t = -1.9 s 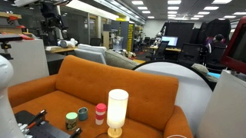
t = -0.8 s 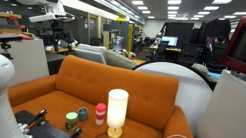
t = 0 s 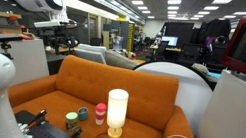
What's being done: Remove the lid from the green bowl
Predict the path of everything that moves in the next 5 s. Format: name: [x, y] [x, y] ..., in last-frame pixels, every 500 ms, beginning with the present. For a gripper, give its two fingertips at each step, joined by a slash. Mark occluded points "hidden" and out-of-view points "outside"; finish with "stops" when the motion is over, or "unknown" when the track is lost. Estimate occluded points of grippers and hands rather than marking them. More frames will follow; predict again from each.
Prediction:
gripper: [72, 54]/[59, 55] [81, 64]/[70, 63] [81, 74]/[70, 73] [81, 75]/[70, 73] [79, 88]/[67, 86] [79, 93]/[67, 91] [79, 94]/[67, 92] [78, 101]/[66, 99] [78, 101]/[66, 99] [78, 105]/[66, 103] [77, 114]/[66, 112]

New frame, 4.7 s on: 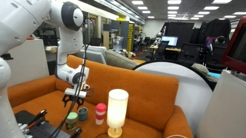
gripper: [77, 109]/[66, 107] [77, 115]/[65, 113] [77, 115]/[65, 113] [79, 116]/[68, 114] [78, 116]/[67, 115] [77, 116]/[66, 115] [78, 115]/[67, 114] [78, 115]/[67, 113] [75, 116]/[64, 116] [78, 117]/[67, 117] [79, 117]/[68, 117]

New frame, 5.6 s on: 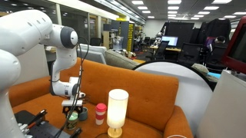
light green round lid: [73, 116] [73, 116] [73, 115] [73, 116] [72, 116] [71, 117] [72, 116] [72, 115] [73, 114] [74, 112] [74, 111]
gripper: [78, 117]/[68, 117] [76, 116]/[65, 117] [80, 114]/[69, 114] [79, 114]/[68, 114] [78, 116]/[67, 117] [77, 117]/[66, 117] [78, 116]/[67, 116] [78, 115]/[68, 115] [79, 114]/[69, 114] [80, 113]/[70, 113] [80, 112]/[70, 112]

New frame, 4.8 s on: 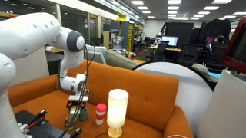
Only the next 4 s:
light green round lid: [75, 112] [74, 111] [70, 110] [64, 109] [61, 112] [61, 114] [59, 117] [59, 120] [59, 120]
gripper: [80, 112]/[70, 112] [80, 112]/[70, 112] [77, 110]/[66, 111] [68, 107]/[58, 109] [66, 110]/[56, 113] [66, 114]/[57, 116] [65, 113]/[55, 115] stops

